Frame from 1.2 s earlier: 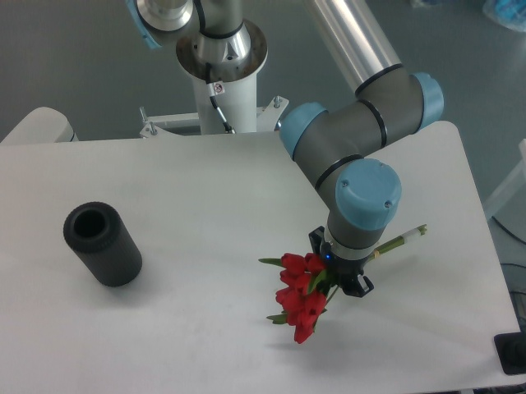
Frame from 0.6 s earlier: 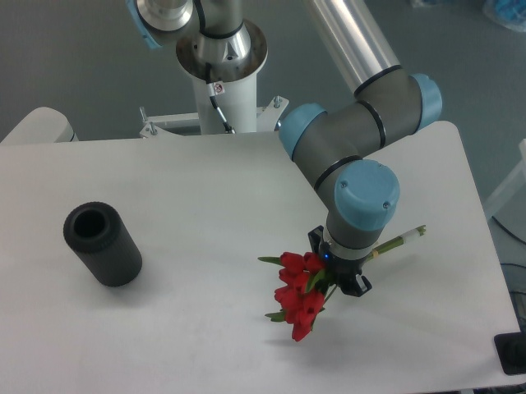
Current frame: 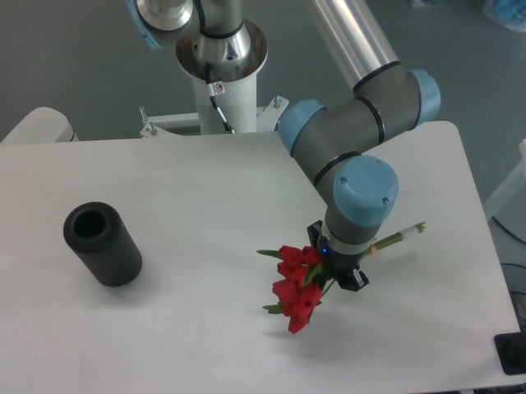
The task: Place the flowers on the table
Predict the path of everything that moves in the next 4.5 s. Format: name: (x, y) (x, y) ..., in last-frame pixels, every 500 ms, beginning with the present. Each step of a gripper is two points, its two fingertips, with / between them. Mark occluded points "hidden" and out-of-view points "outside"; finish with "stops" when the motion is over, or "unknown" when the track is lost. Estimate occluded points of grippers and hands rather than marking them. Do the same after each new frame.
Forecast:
red tulip bouquet: (323, 274) (307, 242) (291, 209) (280, 195) (270, 187) (260, 178) stops
gripper: (333, 277)/(329, 272) (316, 246)/(313, 241) (295, 215)/(294, 210) (270, 198)/(270, 192) (264, 206)/(263, 179) (272, 216)/(269, 176) (294, 232)/(289, 191) (326, 262)/(312, 220) (337, 283)/(317, 241) (334, 295)/(311, 255)

